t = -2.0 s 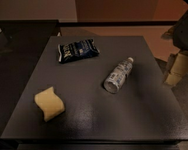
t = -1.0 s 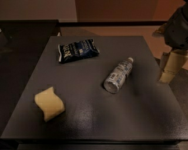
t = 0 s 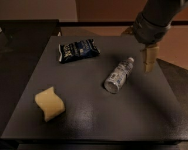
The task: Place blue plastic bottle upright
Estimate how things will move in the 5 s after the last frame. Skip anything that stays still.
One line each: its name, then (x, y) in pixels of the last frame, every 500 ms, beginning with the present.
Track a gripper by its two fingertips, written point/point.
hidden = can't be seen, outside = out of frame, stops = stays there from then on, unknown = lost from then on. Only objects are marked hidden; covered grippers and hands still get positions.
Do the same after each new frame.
plastic bottle with white cap: (119, 76) (119, 76) (119, 76) (119, 76) (119, 76) (119, 76) (120, 76) (120, 74) (118, 68) (116, 60) (116, 57)
robot gripper: (121, 35)/(147, 72) (114, 38)/(146, 71) (110, 44)/(146, 73) (108, 51)/(146, 76) (105, 58)/(146, 78) (106, 65)/(143, 80) (112, 72)/(132, 80) (111, 69)/(131, 76) (110, 62)/(128, 70) (107, 53)/(124, 63) (107, 49)/(124, 61)

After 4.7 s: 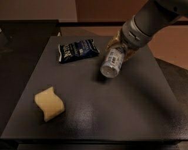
plastic bottle with white cap: (115, 57) (116, 57) (117, 54) (119, 49) (120, 43) (120, 37) (119, 36) stops
robot gripper: (106, 50)/(123, 61) (107, 49)/(124, 61) (108, 47)/(125, 57) (109, 44)/(125, 51) (110, 38)/(123, 43) (110, 33)/(121, 37) (109, 34)/(119, 35) (107, 37)/(118, 34) (107, 38)/(118, 34) (108, 38)/(118, 34) (109, 39)/(119, 33)

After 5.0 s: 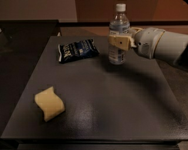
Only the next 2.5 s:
plastic bottle with white cap: (119, 36) (121, 41) (123, 46) (125, 50) (125, 52) (126, 54)
robot gripper: (109, 39)/(119, 33) (111, 44)/(121, 38) (114, 48)/(124, 42) (115, 52)/(126, 45) (115, 55)/(126, 48) (115, 56)/(126, 49)

